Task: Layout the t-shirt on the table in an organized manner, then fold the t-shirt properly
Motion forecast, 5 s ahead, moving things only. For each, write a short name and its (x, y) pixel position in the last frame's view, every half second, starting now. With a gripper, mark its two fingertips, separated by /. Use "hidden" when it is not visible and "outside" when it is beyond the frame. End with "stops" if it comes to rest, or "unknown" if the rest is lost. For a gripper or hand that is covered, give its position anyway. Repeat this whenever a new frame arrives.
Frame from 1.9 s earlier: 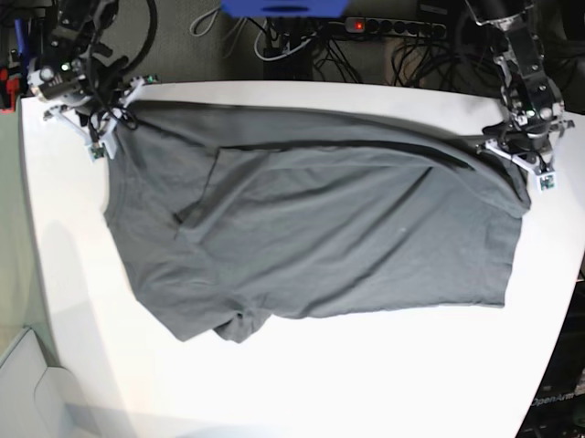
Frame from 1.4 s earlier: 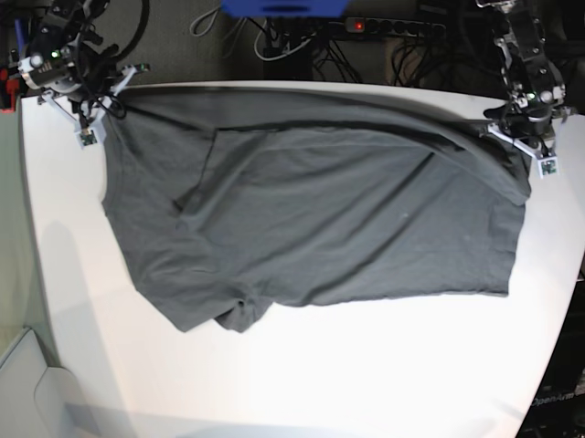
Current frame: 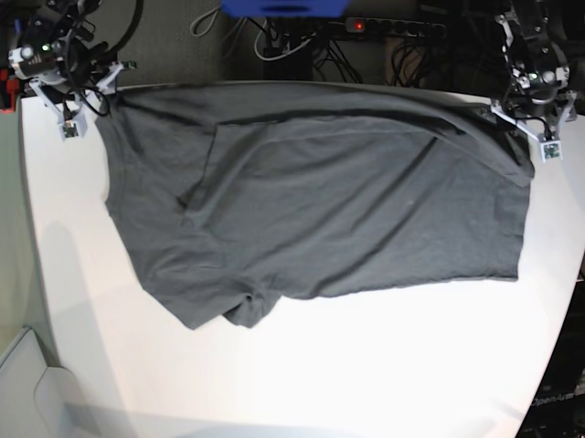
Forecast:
robot's left gripper: (547, 126)/(515, 131) (549, 143)/(515, 150) (556, 205)/(523, 216) (548, 266)/(520, 282) (533, 279)/(504, 292) (530, 265)/(502, 277) (532, 268)/(504, 280) (540, 264)/(504, 280) (532, 249)/(498, 265) (519, 257)/(511, 261) (515, 264)/(513, 265)
robot's right gripper: (114, 95)/(88, 99) (86, 117)/(61, 118) (104, 220)/(78, 224) (194, 328)/(166, 331) (174, 336)/(149, 334) (174, 291)/(150, 291) (171, 287)/(165, 287) (171, 287)/(166, 287) (171, 286)/(166, 287) (169, 291)/(164, 291) (156, 300)/(150, 301)

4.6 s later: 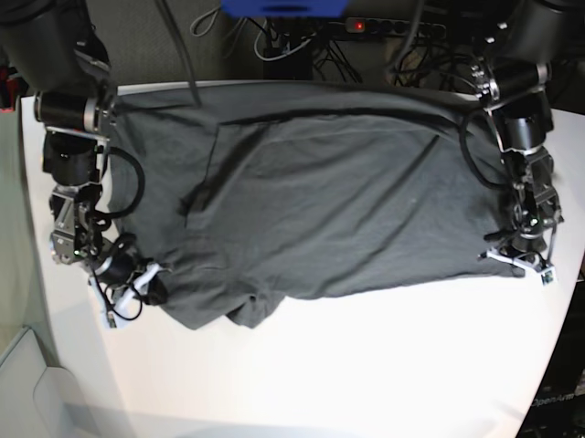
robot's left gripper: (517, 264)/(514, 265) (515, 264)/(513, 265) (516, 262)/(511, 264) (520, 256)/(505, 262) (520, 255)/(505, 262) (516, 249)/(504, 254) (512, 250)/(506, 253) (512, 250)/(506, 253) (511, 250)/(506, 253) (511, 251)/(506, 253) (506, 255)/(500, 257)
robot's right gripper: (166, 300)/(161, 301) (157, 296)/(152, 296) (174, 296)/(154, 298) (176, 303)/(152, 304) (177, 298)/(153, 299) (178, 298)/(153, 299) (185, 289)/(162, 289) (174, 285)/(173, 285) (159, 304)/(147, 304) (163, 290)/(144, 288) (170, 284)/(168, 284)

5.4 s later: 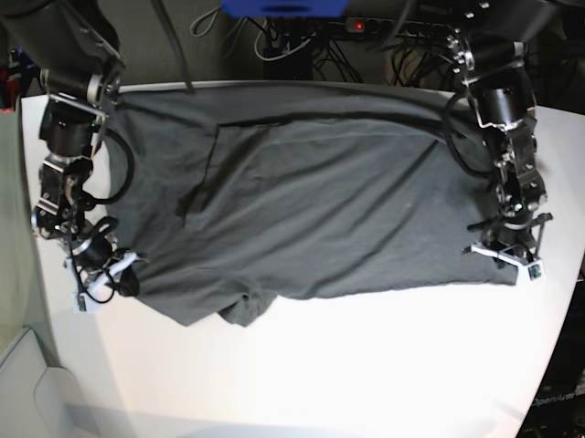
dark gray t-shirt: (306, 196) (305, 195) (305, 195) (305, 195) (305, 195) (303, 194) (302, 193) (302, 193) (303, 190) (303, 183) (303, 177)
robot's left gripper: (505, 262)/(500, 265) (504, 258)/(498, 261) (540, 248)/(506, 265) (521, 250)/(490, 264) (499, 261)/(489, 264) (506, 266)/(496, 268) (511, 261)/(501, 264) (514, 253)/(480, 264) (498, 260)/(496, 261) (502, 265)/(500, 266) (508, 254)/(506, 255)
robot's right gripper: (138, 295)/(137, 295) (141, 273)/(139, 274) (141, 273)/(139, 274) (140, 273)/(139, 273) (140, 275)/(139, 275) (136, 277)/(134, 278) (127, 271)/(125, 271) (127, 271)/(125, 272) (126, 271)/(125, 271) (127, 270)/(125, 270) (119, 253)/(117, 254)

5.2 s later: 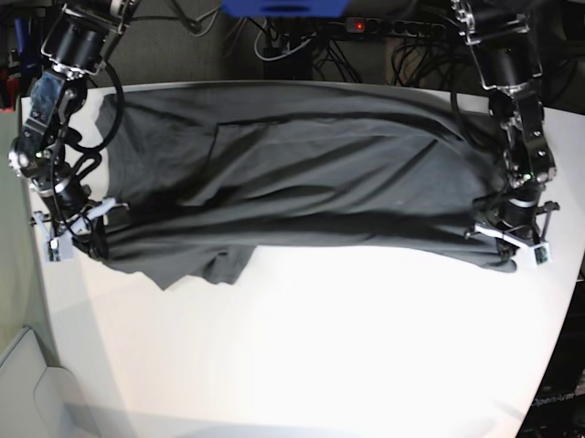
dark gray t-shirt: (303, 174) (303, 171) (303, 167) (302, 161) (301, 157) (304, 150) (302, 149) stops
robot's left gripper: (506, 256)/(505, 256) (507, 240)/(505, 240) (509, 215)/(508, 215) (517, 206)/(516, 206) (514, 198)/(513, 198) (534, 191)/(533, 191) (529, 181)/(528, 182) (531, 164)/(513, 170) (536, 158)/(508, 168) stops
robot's right gripper: (106, 257)/(104, 257) (106, 235)/(105, 235) (115, 213)/(113, 214) (114, 215)/(112, 216) (114, 209)/(112, 209) (115, 208)/(113, 209) (116, 201)/(114, 201) (122, 196)/(105, 198) (96, 207)/(72, 209) (142, 229)/(116, 234) (188, 244)/(165, 250)

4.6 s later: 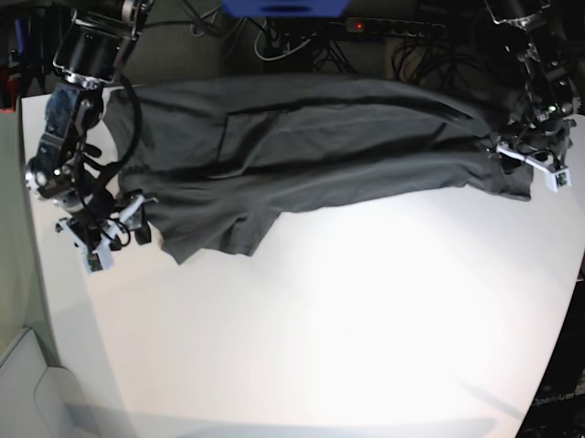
dark gray t-shirt: (300, 148) (300, 148) (299, 148) (302, 146) (308, 141) (309, 139) (307, 138) (307, 138) (310, 140) (315, 145) (315, 151)
robot's left gripper: (536, 158)/(508, 168) (535, 158)/(507, 168) (534, 157)/(506, 168) (533, 160)/(505, 171) (534, 161)/(505, 172) (533, 160)/(505, 171) (527, 161)/(497, 169) (534, 172)/(502, 178) (523, 133)/(522, 133) (515, 160)/(514, 160) (503, 178)/(502, 178)
robot's right gripper: (151, 240)/(126, 247) (191, 247)/(168, 252) (182, 253)/(180, 253) (161, 231)/(158, 232) (161, 161)/(158, 162) (152, 139)/(147, 141) (135, 147)/(108, 155) (165, 143)/(138, 153) (165, 145)/(137, 155) (166, 156)/(138, 166) (162, 157)/(136, 166)

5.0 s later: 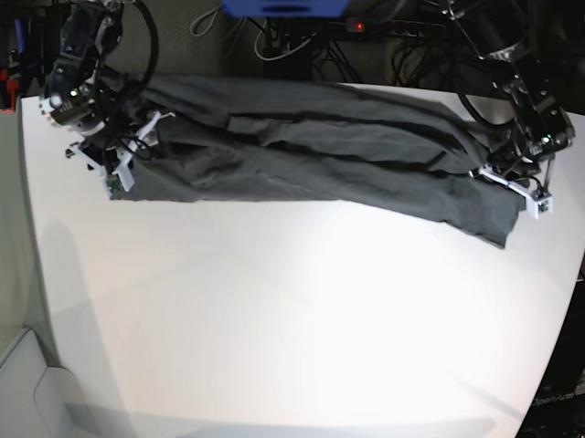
robot's left gripper: (503, 178)/(502, 178) (530, 213)/(529, 213) (526, 256)/(497, 270) (505, 243)/(472, 262) (487, 251)/(485, 252) (505, 261)/(503, 262) (541, 216)/(540, 217) (529, 175)/(527, 176) (526, 169)/(525, 170) (556, 170)/(522, 184) (563, 185)/(529, 197)
robot's right gripper: (162, 157)/(136, 166) (162, 170)/(136, 179) (158, 170)/(132, 179) (158, 171)/(132, 180) (153, 177)/(127, 186) (157, 171)/(132, 179) (158, 176)/(132, 184) (163, 172)/(137, 179) stops

